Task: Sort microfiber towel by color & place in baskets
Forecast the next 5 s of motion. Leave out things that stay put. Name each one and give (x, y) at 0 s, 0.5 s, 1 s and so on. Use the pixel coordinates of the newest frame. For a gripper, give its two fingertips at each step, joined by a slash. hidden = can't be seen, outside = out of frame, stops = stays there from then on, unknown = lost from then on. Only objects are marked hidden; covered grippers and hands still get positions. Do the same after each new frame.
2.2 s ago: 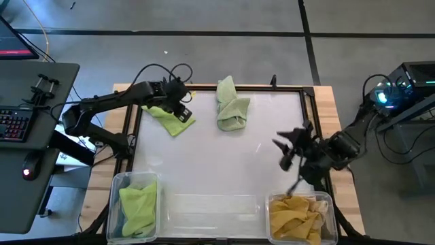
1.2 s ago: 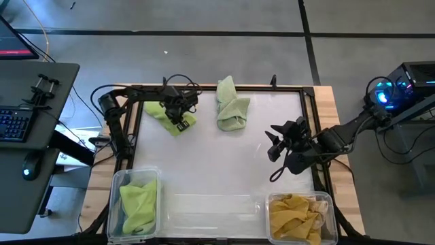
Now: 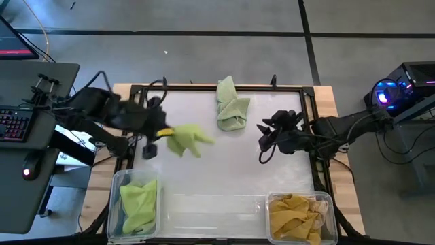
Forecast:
lime green towel: (187, 140) (140, 193) (136, 197) (137, 195) stops
robot's left gripper: (178, 132)/(178, 132) (135, 184)/(135, 184) (123, 192)/(123, 192) (128, 183)/(128, 184) (118, 186)/(117, 194) (147, 181)/(147, 184) (141, 195)/(141, 197) (149, 194)/(149, 196) (179, 148)/(179, 150) (194, 111)/(195, 112) (195, 90)/(197, 90)
robot's right gripper: (257, 125)/(262, 120) (251, 130)/(256, 127) (233, 146)/(238, 143) (230, 151)/(235, 147) (230, 148)/(235, 145) (231, 147)/(235, 143) (231, 148)/(235, 144) (228, 145)/(233, 141) (231, 124)/(241, 119) (233, 114)/(240, 106) (235, 120)/(239, 115)

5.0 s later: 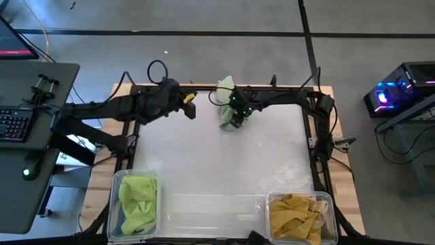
pale green towel: (230, 106) (230, 106) (230, 105) (229, 110) (227, 131) (224, 144) (195, 145) (155, 185) (148, 196) (148, 200) (148, 203)
robot's left gripper: (196, 91)/(197, 91) (198, 85)/(199, 86) (200, 90)/(201, 92) (213, 101)/(215, 109) (226, 130)/(224, 141) (224, 146)/(224, 146) (189, 142)/(189, 142) (145, 185)/(145, 185) (139, 203)/(139, 203) (118, 209)/(123, 215) (155, 200)/(157, 204)
robot's right gripper: (235, 120)/(239, 114) (235, 121)/(235, 120) (231, 108)/(231, 107) (227, 105)/(227, 105) (221, 109)/(221, 109) (242, 120)/(242, 120) (240, 128)/(244, 122) (241, 125)/(244, 117) (241, 134)/(243, 126) (246, 143)/(247, 135) (247, 142)/(249, 134)

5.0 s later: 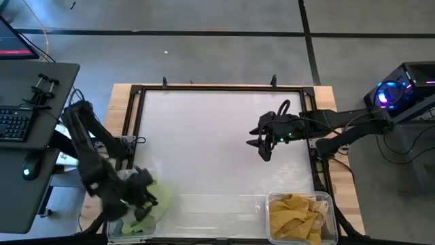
pale green towel: (148, 203) (141, 203) (138, 203) stops
robot's left gripper: (155, 200)/(157, 204) (136, 208)/(136, 208) (118, 207)/(119, 208) (155, 147)/(155, 147) (163, 141)/(163, 141) (172, 141)/(172, 141) (169, 130)/(169, 130) (173, 134)/(173, 134) stops
robot's right gripper: (247, 142)/(249, 134) (246, 141)/(249, 133) (252, 142)/(254, 134) (284, 149)/(283, 144) (291, 141)/(291, 141) (286, 136)/(286, 136) (278, 135)/(278, 135) (271, 140)/(271, 140) stops

